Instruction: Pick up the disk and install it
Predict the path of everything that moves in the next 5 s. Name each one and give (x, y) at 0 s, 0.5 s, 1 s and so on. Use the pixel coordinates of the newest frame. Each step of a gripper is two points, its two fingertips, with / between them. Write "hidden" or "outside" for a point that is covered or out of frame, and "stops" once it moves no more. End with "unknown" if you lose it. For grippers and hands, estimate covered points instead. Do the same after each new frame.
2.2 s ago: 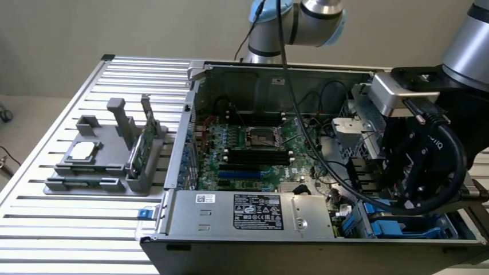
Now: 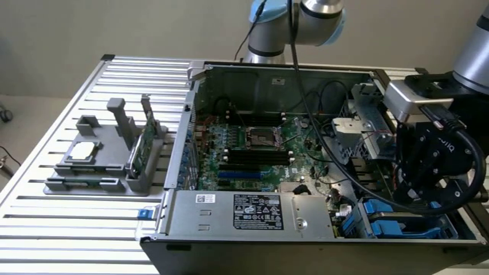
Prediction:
black two-finger gripper: (395, 192)/(413, 212) (394, 195)/(412, 215) (394, 199)/(411, 218) (393, 203)/(410, 221) (393, 204)/(410, 222) (397, 195)/(415, 215) (403, 184)/(418, 204) (408, 173)/(420, 192) (410, 170)/(421, 191) stops

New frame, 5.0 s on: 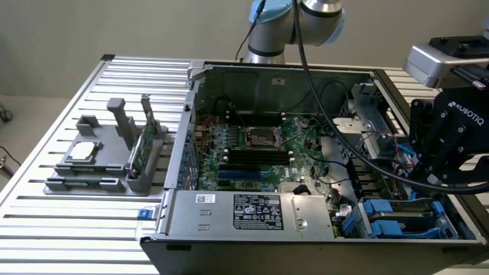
black two-finger gripper: (407, 168)/(418, 189) (407, 168)/(418, 189) (407, 168)/(417, 189) (407, 167)/(417, 189) (407, 167)/(415, 188) (407, 165)/(412, 186) (407, 164)/(410, 185) (407, 162)/(408, 184) (408, 161)/(407, 183) stops

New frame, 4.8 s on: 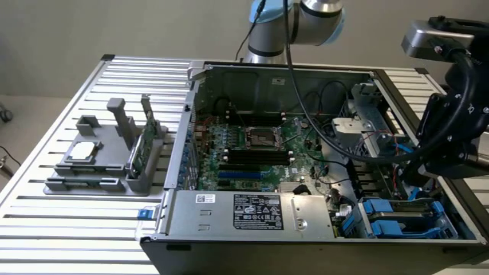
black two-finger gripper: (407, 160)/(405, 182) (407, 160)/(404, 181) (406, 160)/(402, 180) (405, 160)/(401, 180) (404, 161)/(400, 179) (402, 161)/(399, 179) (401, 161)/(398, 178) (400, 162)/(398, 178) stops

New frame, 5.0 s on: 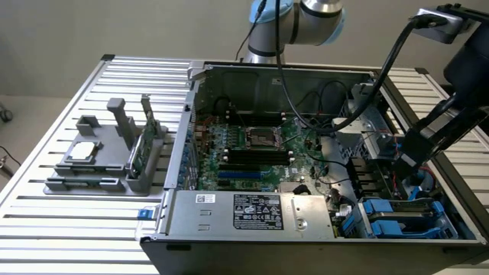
black two-finger gripper: (397, 163)/(397, 176) (398, 164)/(399, 176) (399, 164)/(402, 176) (400, 165)/(405, 176) (400, 165)/(407, 175) (401, 165)/(409, 174) (401, 165)/(411, 173) (402, 165)/(413, 172) (403, 165)/(415, 171) (404, 165)/(417, 170) (404, 165)/(419, 169)

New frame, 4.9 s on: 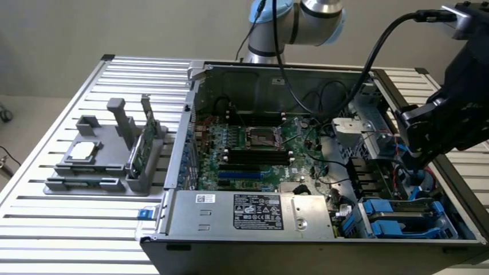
black two-finger gripper: (404, 165)/(419, 170) (405, 165)/(421, 168) (404, 164)/(424, 167) (404, 164)/(426, 167) (405, 164)/(427, 168) (407, 164)/(429, 169) (411, 165)/(433, 170) (415, 167)/(438, 172) (416, 169)/(438, 174) (418, 172)/(440, 177) (423, 174)/(446, 179)

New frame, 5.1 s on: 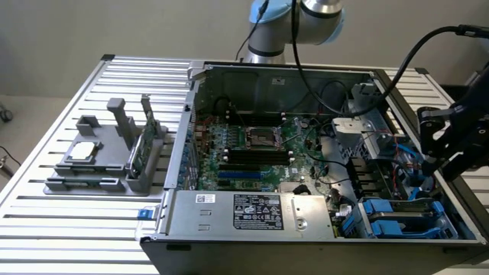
black two-finger gripper: (424, 174)/(447, 180) (425, 177)/(447, 183) (424, 180)/(446, 187) (421, 182)/(443, 191) (419, 184)/(440, 195) (417, 187)/(437, 198) (416, 187)/(436, 199) (416, 188)/(436, 200) stops

